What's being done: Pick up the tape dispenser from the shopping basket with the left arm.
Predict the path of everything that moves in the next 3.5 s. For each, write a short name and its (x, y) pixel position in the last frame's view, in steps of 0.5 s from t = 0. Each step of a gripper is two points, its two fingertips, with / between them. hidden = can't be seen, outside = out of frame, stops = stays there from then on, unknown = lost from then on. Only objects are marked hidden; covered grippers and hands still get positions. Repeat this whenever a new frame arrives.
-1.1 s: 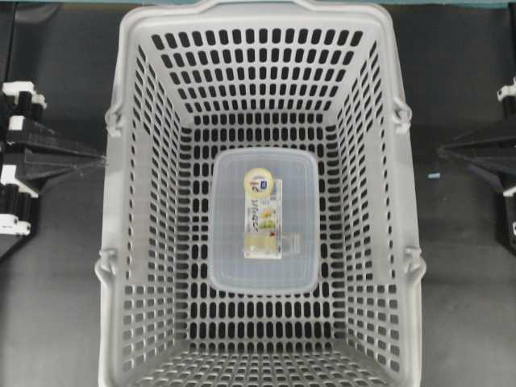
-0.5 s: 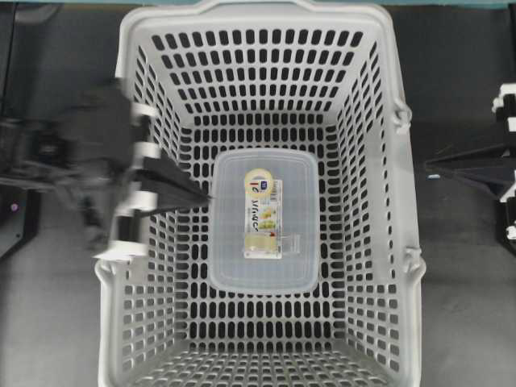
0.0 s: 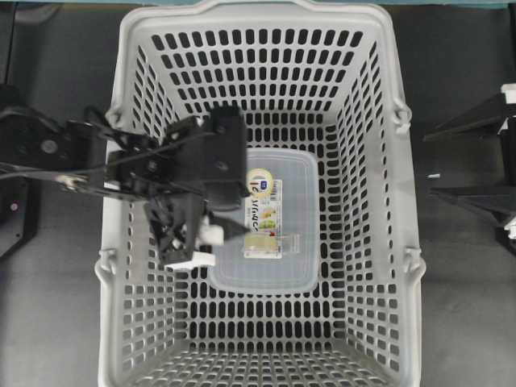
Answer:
clear tape dispenser with yellowish tape: (272, 244) (272, 244) (271, 236) (268, 212) (268, 212) (269, 214) (271, 215) (273, 216)
left gripper: (249, 193)/(249, 230) (267, 182)/(267, 265) (263, 225)/(263, 247) (260, 201)/(260, 225) (260, 201)/(260, 225) (259, 202)/(258, 227) (260, 203)/(259, 228) (263, 205)/(262, 229)
right gripper: (423, 137)/(430, 192) (427, 136)/(434, 189) (434, 134)/(441, 186) (439, 131)/(446, 185) (441, 131)/(447, 185) stops

